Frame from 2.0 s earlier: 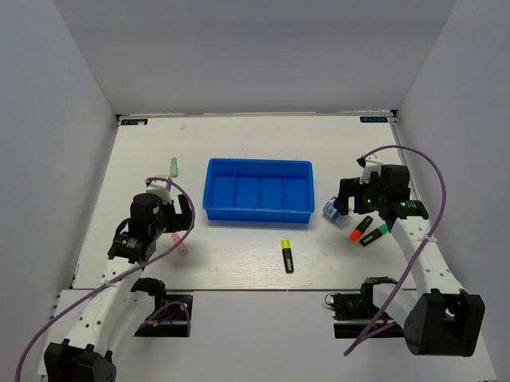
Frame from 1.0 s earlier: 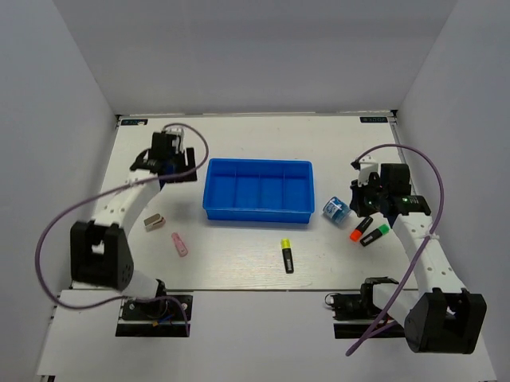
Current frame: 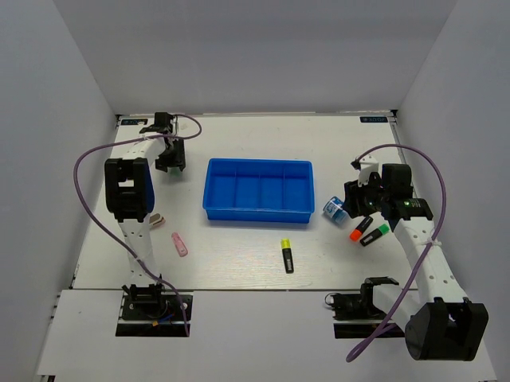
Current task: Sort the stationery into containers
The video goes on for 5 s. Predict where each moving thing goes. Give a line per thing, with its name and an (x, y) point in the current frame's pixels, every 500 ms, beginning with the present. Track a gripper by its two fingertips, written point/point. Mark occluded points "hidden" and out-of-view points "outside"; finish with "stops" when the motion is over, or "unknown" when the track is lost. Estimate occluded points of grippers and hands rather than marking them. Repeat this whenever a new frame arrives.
pale green correction tape: (174, 167) (174, 167) (172, 169) (207, 177) (218, 190) (217, 196) stops
pink correction tape: (180, 244) (180, 244) (180, 244) (180, 244) (180, 244) (180, 244) (180, 244) (182, 243) (193, 226) (216, 190) (225, 177)
robot's left gripper: (168, 171)/(181, 170) (171, 173)/(177, 173) (172, 177)/(178, 176) (205, 178)/(212, 178) (212, 191)/(227, 193) (189, 203)/(199, 201) (169, 243)/(184, 238) (177, 243)/(185, 239) (181, 241)/(187, 239) (212, 183)/(218, 182) (221, 173)/(227, 173)

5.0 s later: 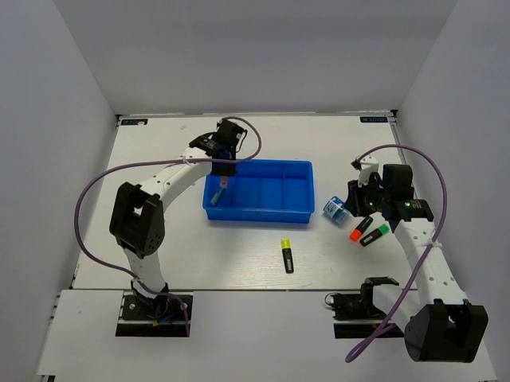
pink correction tape: (225, 177) (226, 187) stops
small blue jar: (336, 210) (336, 210) (336, 210) (337, 209) (341, 206) (306, 174) (253, 174) (251, 182) (245, 192) stops
robot's left gripper: (222, 173)/(228, 173) (211, 173)/(231, 174) (157, 210)/(184, 205) (145, 238)/(171, 230) (141, 241)/(166, 230) (139, 241)/(158, 223) (140, 239)/(158, 219) (140, 242)/(158, 222) (141, 242)/(159, 223) (139, 239)/(157, 220) (151, 233)/(157, 213)
robot's right gripper: (345, 205)/(351, 202) (338, 211)/(354, 204) (335, 216)/(353, 205) (331, 214)/(344, 202) (335, 216)/(346, 205) (298, 180)/(308, 170) (243, 169)/(259, 168) (240, 181)/(257, 181) (236, 184)/(255, 184) (234, 181)/(250, 180) (267, 197)/(267, 197)

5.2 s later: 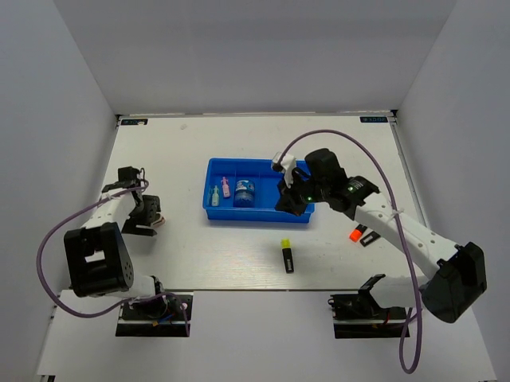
pale pink mini stapler: (155, 222) (157, 220) (195, 171) (271, 166) (273, 183) (275, 189) stops
yellow-capped black highlighter: (287, 255) (287, 255) (287, 255) (287, 255) (287, 255) (287, 255) (287, 255) (287, 255) (287, 256) (292, 252) (307, 222)
robot's left gripper: (154, 233)/(158, 213) (155, 222)/(156, 214) (189, 175)/(194, 168) (273, 160)/(280, 159) (271, 179)/(280, 180) (268, 181)/(274, 182) (273, 228)/(290, 239) (274, 240)/(291, 249) (279, 249)/(295, 253) (286, 256)/(294, 258) (306, 205)/(314, 207)
robot's right gripper: (275, 207)/(275, 207) (287, 212)/(287, 212) (313, 205)/(313, 205) (355, 194)/(355, 194) (361, 197)/(373, 196) (364, 206)/(375, 206) (367, 218)/(371, 217) (356, 226)/(366, 226) (356, 223)/(366, 225) stops

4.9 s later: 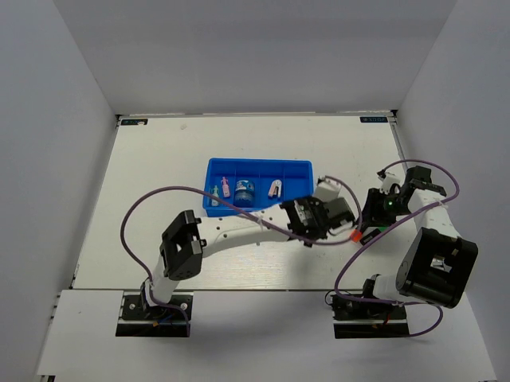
yellow-capped black highlighter: (310, 230) (292, 184) (299, 192) (301, 197) stops
orange-capped black highlighter: (361, 228) (361, 228) (361, 228) (361, 228) (362, 228) (362, 228) (357, 224) (349, 216) (310, 172) (292, 191) (292, 191)
robot's left gripper: (309, 222)/(318, 225) (290, 179)/(297, 180) (292, 182)/(305, 184) (267, 200)/(280, 204) (230, 234)/(244, 239) (223, 241)/(238, 246) (215, 245)/(231, 249) (217, 247)/(232, 252) (224, 246)/(239, 251) (206, 240)/(224, 246) (175, 230)/(197, 232)
robot's right gripper: (357, 222)/(364, 224) (358, 221)/(367, 223) (361, 223)/(375, 227) (363, 227)/(366, 228) (357, 225)/(366, 231) (357, 227)/(366, 230) (360, 230)/(367, 231) (346, 215)/(352, 215) (307, 170)/(312, 169) (286, 179)/(301, 177) (353, 196)/(361, 196)

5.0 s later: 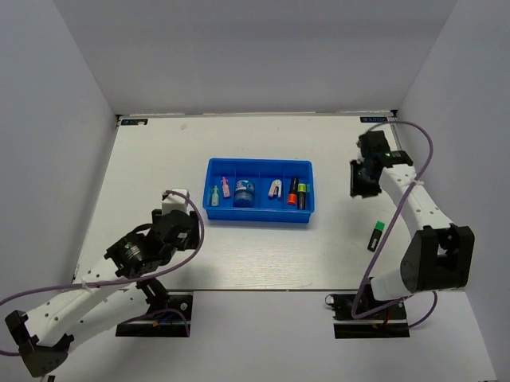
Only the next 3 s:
green-capped black highlighter: (375, 236) (375, 236) (374, 236) (368, 232) (337, 205) (303, 178) (301, 193)
robot's right gripper: (353, 196)/(361, 196) (372, 222)/(389, 227) (368, 234)/(382, 239) (368, 235)/(375, 237) (331, 186)/(336, 187) (299, 177)/(303, 177) (290, 176)/(305, 174)

